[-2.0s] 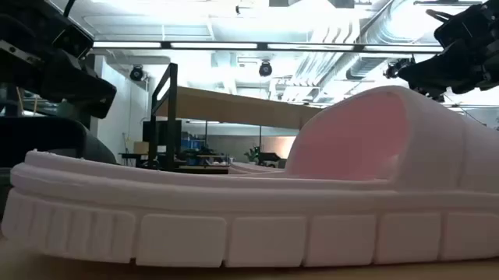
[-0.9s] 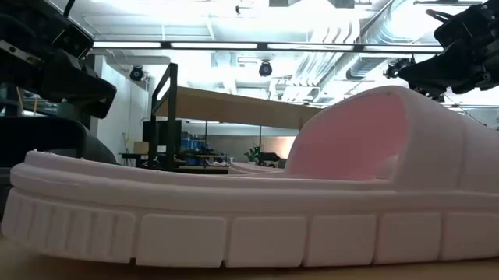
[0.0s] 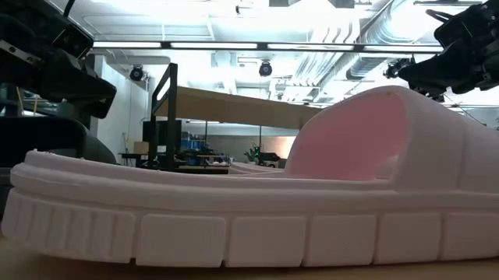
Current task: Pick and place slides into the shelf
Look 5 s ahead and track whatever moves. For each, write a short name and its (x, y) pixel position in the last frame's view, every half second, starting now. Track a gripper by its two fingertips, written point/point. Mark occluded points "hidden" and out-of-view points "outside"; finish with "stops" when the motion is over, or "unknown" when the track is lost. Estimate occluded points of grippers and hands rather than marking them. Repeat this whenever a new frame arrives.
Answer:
robot's left gripper: (113, 81)/(113, 81) (113, 81)/(113, 81) (113, 81)/(113, 81) (115, 82)/(115, 82) (116, 81)/(116, 81) (116, 82)/(116, 82) (126, 81)/(126, 81) (139, 69)/(139, 69) (142, 55)/(142, 55) (145, 18)/(145, 18) outside
robot's right gripper: (398, 76)/(398, 76) (398, 76)/(398, 76) (398, 76)/(398, 76) (398, 76)/(398, 76) (398, 76)/(398, 76) (398, 76)/(398, 76) (398, 76)/(398, 76) (392, 77)/(392, 77) (389, 69)/(389, 69) (390, 45)/(390, 45) outside

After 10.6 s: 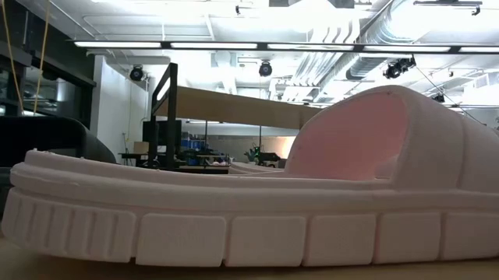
robot's right gripper: outside (423, 5)/(422, 6) (410, 57)/(404, 76) (414, 84)/(408, 108) (413, 98)/(411, 127) (411, 120)/(410, 146) (405, 139)/(405, 164) (397, 149)/(396, 174) (380, 145)/(381, 170) (375, 156)/(375, 160) (373, 159)/(373, 159)

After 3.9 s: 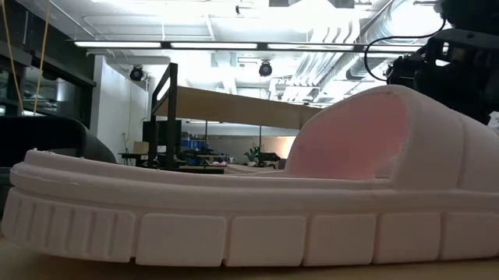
pink slide sandal: (338, 170) (336, 168) (333, 166) (331, 159) (333, 131) (346, 89) (356, 42) (356, 21) hidden hidden hidden
robot's right gripper: (385, 145)/(384, 170) (375, 153)/(375, 162) (373, 158)/(373, 158) (369, 156)/(369, 156) (362, 105)/(362, 105) (379, 47)/(379, 48) (393, 4)/(393, 4) outside outside outside outside

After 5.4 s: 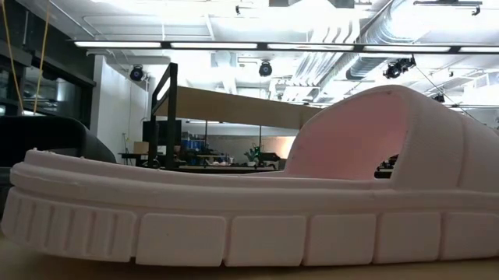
pink slide sandal: hidden hidden hidden hidden hidden hidden hidden hidden (276, 0) (270, 1) (263, 13)

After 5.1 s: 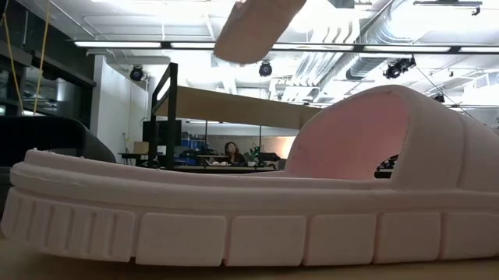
pink slide sandal: (262, 16) (256, 33) (253, 55) (256, 67) (258, 73) (255, 77) (252, 80) (252, 82) stops
robot's left gripper: outside outside (270, 29)/(271, 33) (273, 39)/(274, 42) (272, 49)/(273, 52) (260, 58)/(263, 63) (253, 66)/(259, 72) (251, 65)/(261, 75) (239, 71)/(251, 81) (238, 57)/(249, 65) (248, 2)/(260, 1)
robot's right gripper: outside outside outside outside outside outside outside outside outside outside (359, 2)/(350, 13)

